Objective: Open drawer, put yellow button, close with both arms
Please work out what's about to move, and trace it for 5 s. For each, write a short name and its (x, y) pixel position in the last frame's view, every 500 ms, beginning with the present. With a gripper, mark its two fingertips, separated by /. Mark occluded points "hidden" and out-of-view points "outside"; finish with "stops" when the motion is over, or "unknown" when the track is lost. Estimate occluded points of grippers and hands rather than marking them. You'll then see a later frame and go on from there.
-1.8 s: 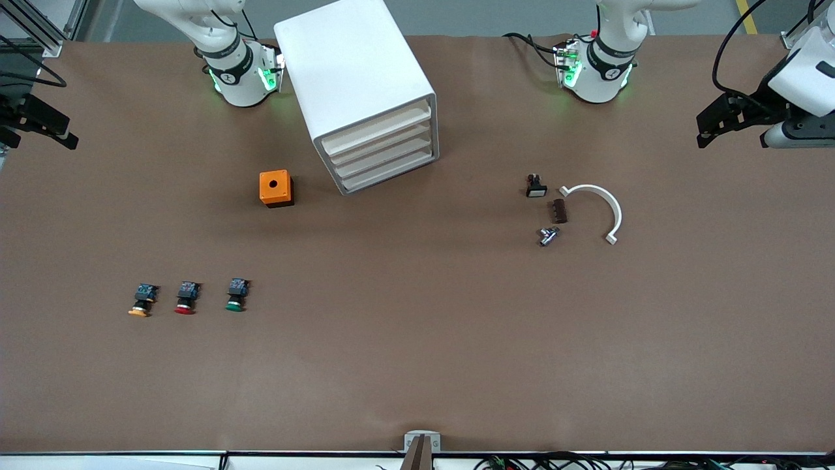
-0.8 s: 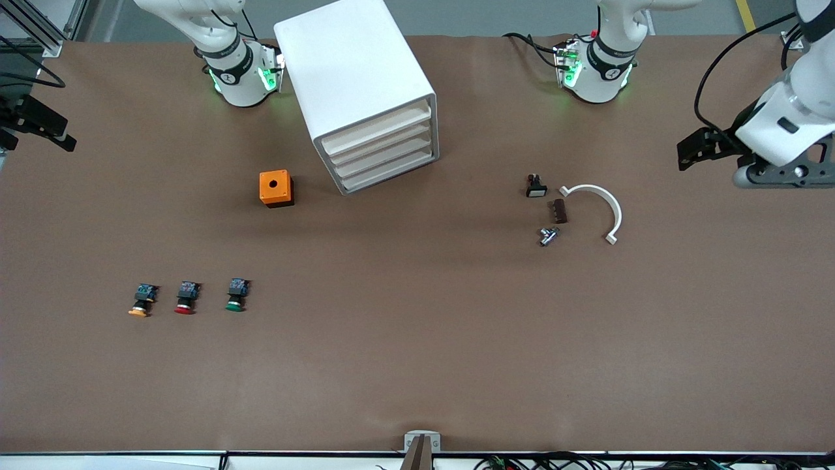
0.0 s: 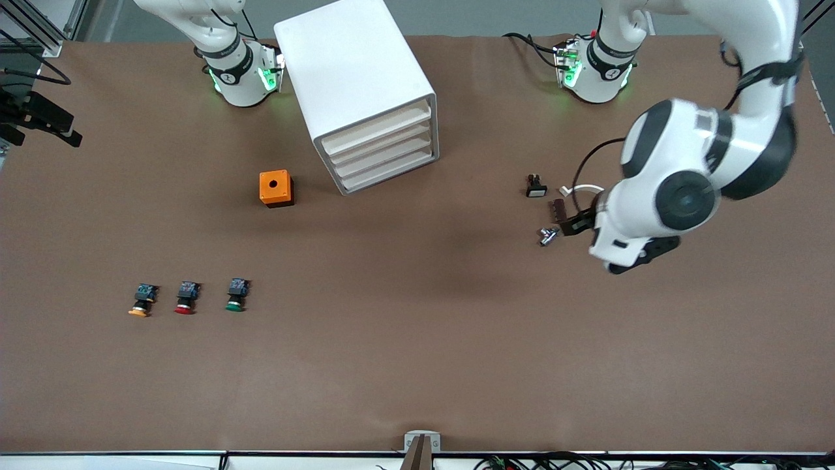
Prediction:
yellow push button: (144, 299) (144, 299) (144, 299) (144, 299) (144, 299) (144, 299) (144, 299) (144, 298) (150, 287) (201, 247) (297, 200)
white cabinet drawer: (374, 125) (374, 125) (374, 125) (374, 125) (374, 125) (374, 125) (374, 125) (379, 133) (385, 142) stops
robot's left gripper: (570, 221)/(609, 202) (497, 226)/(517, 193) (450, 212)/(455, 176) (417, 190)/(412, 164) (392, 152)/(388, 131) (385, 141)/(382, 125) (382, 132)/(381, 128) (393, 150)/(392, 146) (403, 165)/(402, 161) (416, 186)/(413, 172) (441, 218)/(437, 191)
robot's right gripper: (24, 141)/(78, 142) (32, 155)/(84, 156) (68, 229)/(114, 231) (81, 267)/(121, 273) (95, 282)/(131, 289) (120, 286)/(154, 291) (126, 289)/(158, 294) (137, 292)/(152, 294) (139, 283)/(153, 287) (190, 229)/(204, 239) (305, 182)/(316, 194)

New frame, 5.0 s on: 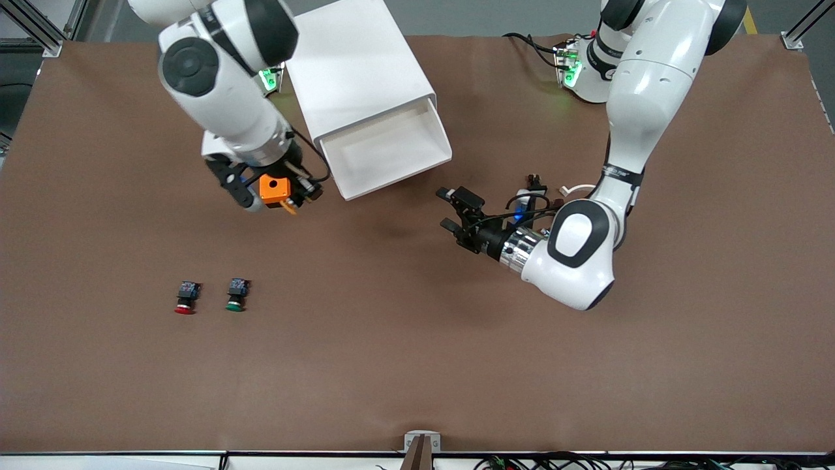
yellow push button: (296, 201) (353, 169) (371, 162) (384, 161) (386, 161) (387, 160) (387, 159) (388, 159) (382, 150) hidden hidden
white cabinet drawer: (385, 146) (385, 146) (385, 146) (385, 146) (385, 146) (385, 146) (385, 146) (385, 146) (382, 140) (375, 128) (374, 126)
robot's left gripper: (441, 218)/(436, 191) (480, 246)/(477, 215) (513, 258)/(512, 222) (528, 262)/(532, 223) (531, 269)/(538, 228) (487, 266)/(509, 231) (430, 243)/(463, 220) (389, 209)/(425, 196) (377, 185)/(413, 177) (369, 155)/(405, 150) (364, 146)/(399, 141)
robot's right gripper: (303, 182)/(315, 195) (362, 155)/(371, 168) (381, 148)/(389, 162) (392, 147)/(400, 161) (385, 138)/(404, 166) (308, 155)/(341, 181) (176, 191)/(218, 208) (92, 204)/(137, 211) (64, 202)/(112, 207) (62, 203)/(110, 208) (35, 197)/(87, 202)

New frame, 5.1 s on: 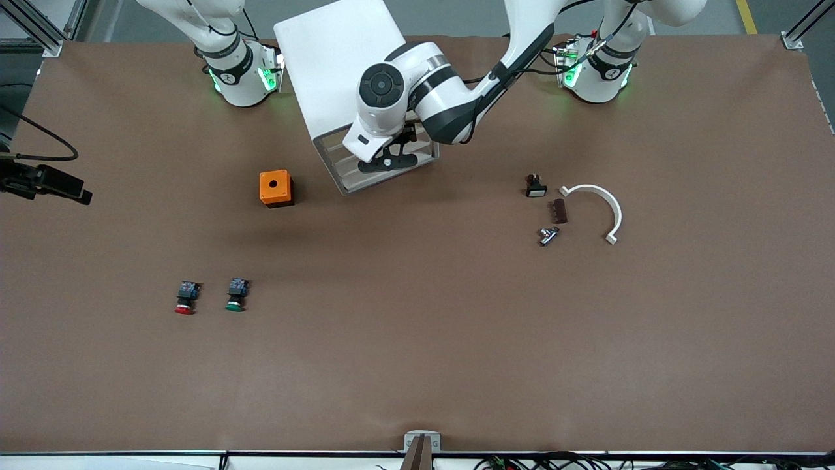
robot's left gripper: (364, 146)/(399, 141) (363, 147)/(398, 141) (380, 177)/(416, 168) (431, 231)/(467, 215) (510, 259)/(549, 242) (626, 236)/(673, 224) (698, 181)/(754, 173) (702, 147)/(760, 141) (710, 145)/(769, 138) (707, 141)/(765, 135) (710, 137)/(768, 130)
robot's right gripper: (37, 194)/(88, 199) (25, 167)/(79, 172) (34, 149)/(87, 153) (41, 140)/(94, 144) (43, 138)/(95, 141) (35, 140)/(88, 141) (29, 140)/(83, 141) stops

